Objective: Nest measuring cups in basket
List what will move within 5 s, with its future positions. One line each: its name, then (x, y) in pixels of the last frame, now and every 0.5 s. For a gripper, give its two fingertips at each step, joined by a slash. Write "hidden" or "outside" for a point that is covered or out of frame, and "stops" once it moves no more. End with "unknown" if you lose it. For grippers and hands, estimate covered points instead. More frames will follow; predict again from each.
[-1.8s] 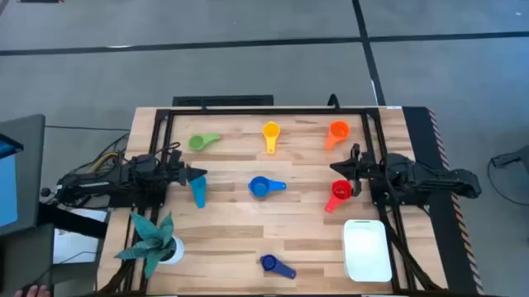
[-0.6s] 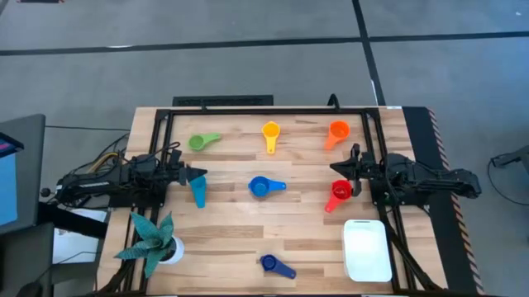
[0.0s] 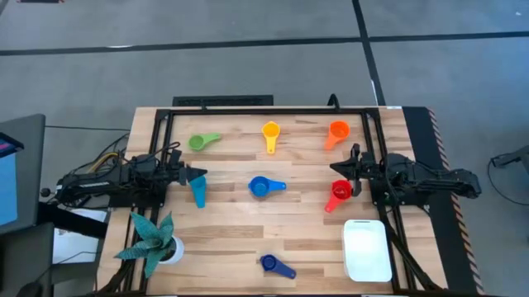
robot's left gripper: (207, 171)/(207, 171) (207, 167)/(207, 167) (204, 156)/(204, 156) (203, 156)/(203, 156) (194, 143)/(194, 143) (185, 133)/(185, 133) (190, 137)/(190, 137) (203, 147)/(204, 149) (211, 157)/(214, 162) (214, 160)/(216, 165) (217, 163)/(219, 168)
robot's right gripper: (330, 166)/(330, 165) (330, 166)/(330, 165) (330, 166)/(330, 165) (333, 162)/(333, 161) (336, 148)/(338, 143) (340, 126)/(347, 124) (346, 119)/(356, 118) (350, 125)/(359, 125) (344, 160)/(351, 158) (342, 176)/(347, 174) (342, 185)/(350, 182)

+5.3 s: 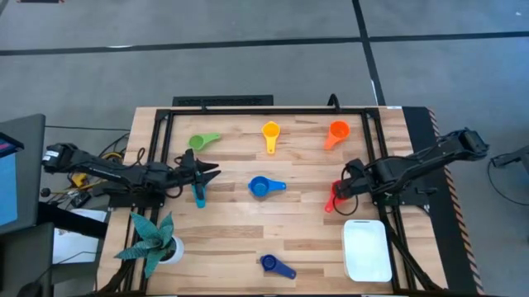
red measuring cup: (339, 195) (339, 195) (333, 171) (339, 132) (337, 134) (335, 136) stops
robot's left gripper: (219, 165)/(221, 170) (220, 166)/(222, 171) (219, 163)/(221, 168) (219, 163)/(221, 168) (219, 164)/(221, 169) (214, 159)/(215, 164) (209, 156)/(211, 162) (209, 161)/(211, 166) (208, 166)/(210, 171) stops
robot's right gripper: (343, 188)/(352, 185) (347, 188)/(351, 187) (340, 158)/(341, 158) (350, 124)/(351, 124) (346, 123)/(347, 123) (342, 130)/(342, 130) (341, 131)/(344, 130) (336, 123)/(342, 121) (324, 133)/(330, 129) (318, 139)/(323, 136) (313, 138)/(318, 135)

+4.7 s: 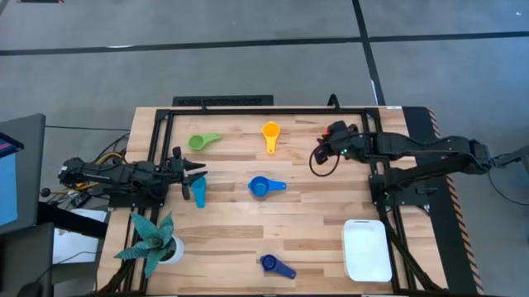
robot's right gripper: (316, 140)/(321, 136) (314, 141)/(319, 137) (314, 141)/(319, 138) (287, 151)/(290, 148) (268, 166)/(272, 162) (267, 172)/(271, 168) (268, 179)/(271, 174) (268, 176)/(271, 171) (268, 178)/(271, 173) (261, 182)/(264, 175) (260, 182)/(263, 171)

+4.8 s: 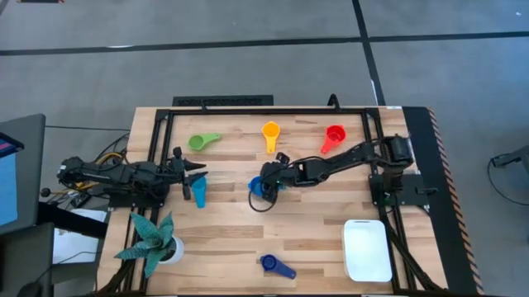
blue measuring cup: (265, 186) (269, 187) (273, 187) (293, 169) (316, 147) (333, 137) (336, 138) (335, 139) (334, 139) (334, 139) hidden
robot's right gripper: (260, 183)/(264, 173) (260, 180)/(262, 170) (263, 183)/(263, 177) (269, 173)/(270, 172) (316, 136)/(318, 135) (345, 131)/(347, 131) (344, 134)/(346, 135) (341, 135)/(346, 138) (345, 145)/(351, 146) (330, 154)/(336, 154) (325, 146)/(331, 147)

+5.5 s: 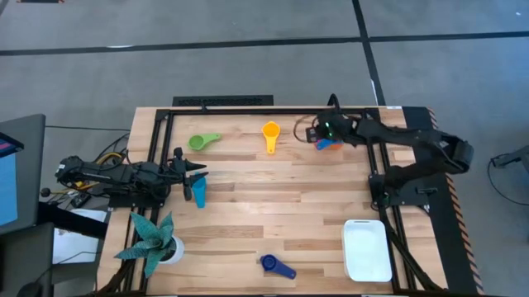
robot's right gripper: (315, 128)/(319, 127) (312, 130)/(316, 128) (319, 141)/(323, 139) (325, 139)/(329, 136) (301, 162)/(305, 159) (275, 154)/(279, 151) (277, 130)/(281, 129) (277, 128)/(280, 126) (276, 129)/(279, 127) (277, 130)/(280, 128) (276, 127)/(284, 121)

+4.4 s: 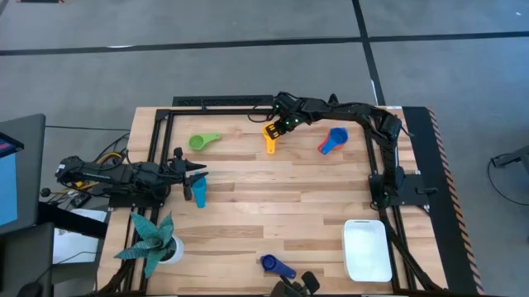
yellow measuring cup: (271, 135) (274, 137) (278, 139) (284, 140) (301, 140) (319, 139) (333, 138) (335, 138) (337, 137) (337, 137) (335, 141)
robot's right gripper: (276, 129)/(280, 127) (275, 128)/(283, 122) (276, 134)/(282, 130) (283, 128)/(284, 128) (324, 123)/(325, 123) (336, 125)/(337, 125) (340, 130)/(341, 130) (343, 135)/(345, 135) (348, 130)/(351, 131) (345, 131)/(348, 132) (344, 134)/(347, 135)

